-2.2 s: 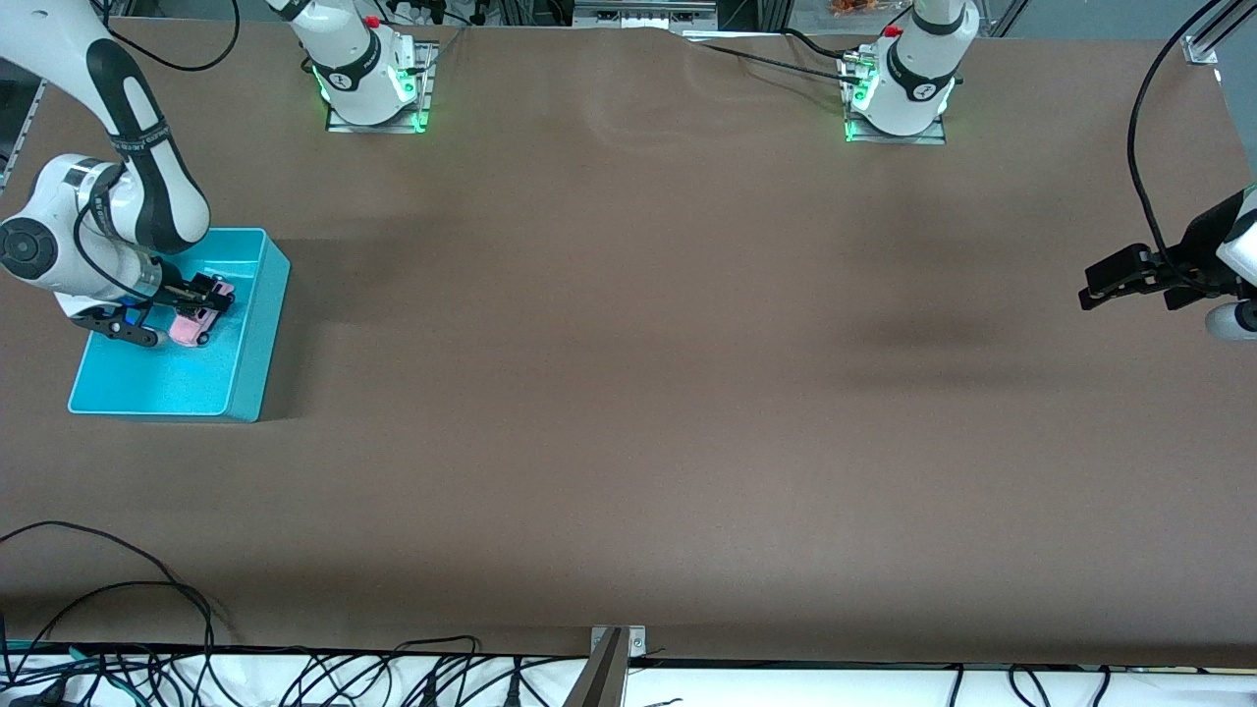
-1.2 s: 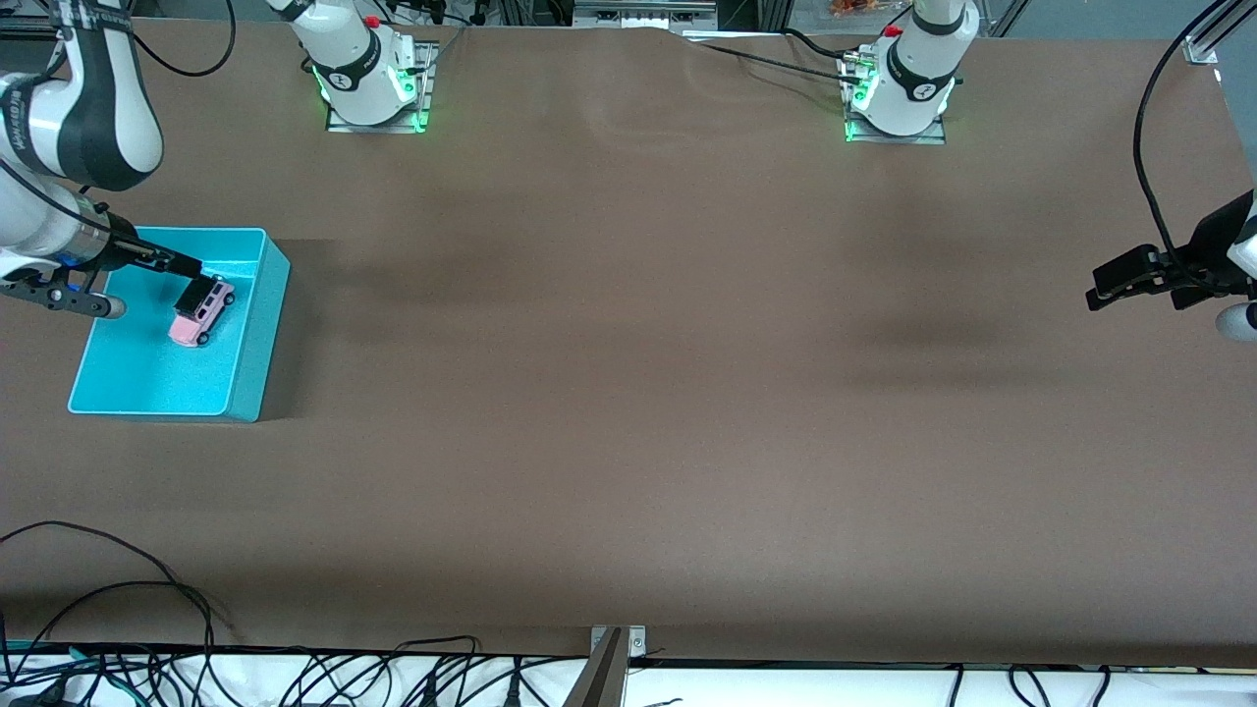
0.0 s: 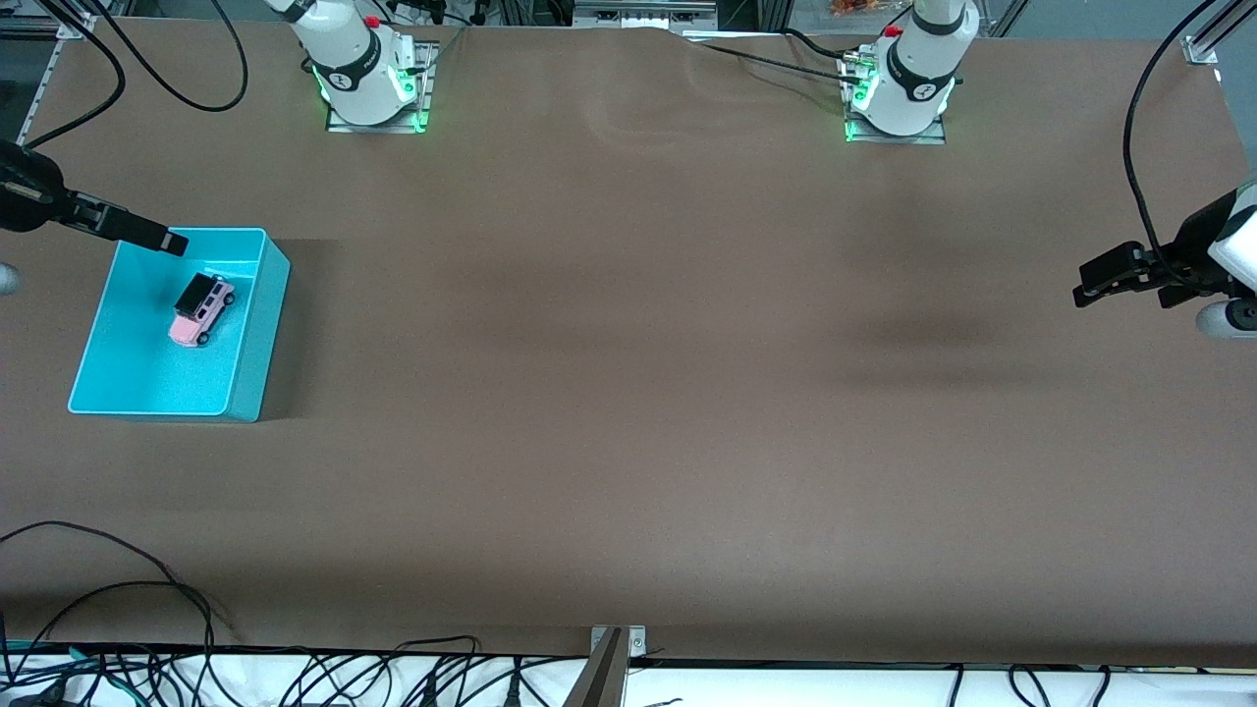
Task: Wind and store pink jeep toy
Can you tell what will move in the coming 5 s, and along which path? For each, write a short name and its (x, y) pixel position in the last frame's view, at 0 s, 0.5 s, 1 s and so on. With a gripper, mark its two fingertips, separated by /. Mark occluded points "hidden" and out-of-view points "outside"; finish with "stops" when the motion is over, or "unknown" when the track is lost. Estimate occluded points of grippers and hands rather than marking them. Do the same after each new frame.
robot's right gripper: (123, 227)/(181, 247) (118, 240)/(188, 250) (96, 238)/(171, 247) (92, 235)/(170, 239) (91, 235)/(169, 237) (88, 233)/(166, 237) (108, 242)/(186, 244) (106, 251)/(186, 253) (111, 258)/(190, 259) stops

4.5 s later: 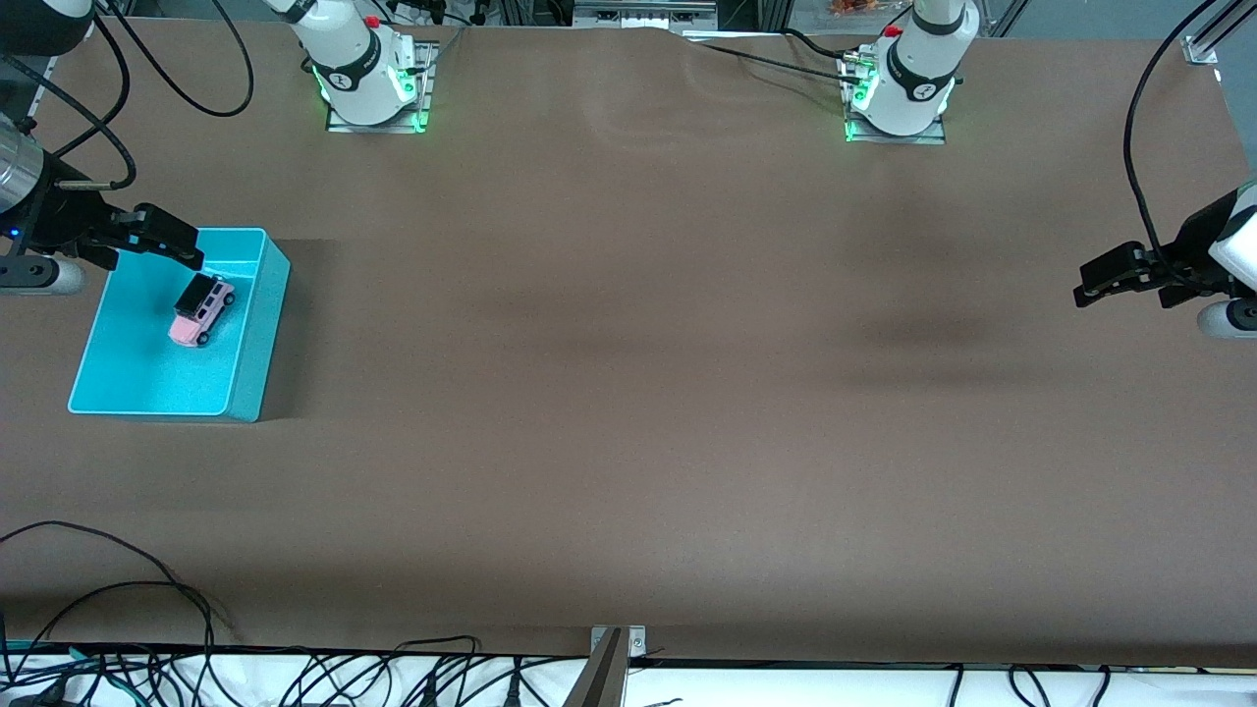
robot's left gripper: (1081, 298)/(1159, 299) (1083, 299)/(1161, 300) (1082, 301)/(1161, 302) (1099, 297)/(1179, 296) (1100, 294)/(1181, 293) (1101, 291)/(1183, 290) (1103, 290)/(1186, 289) (1104, 287)/(1184, 286) (1095, 292)/(1173, 292) (1090, 288)/(1168, 288) (1080, 288)/(1152, 288)

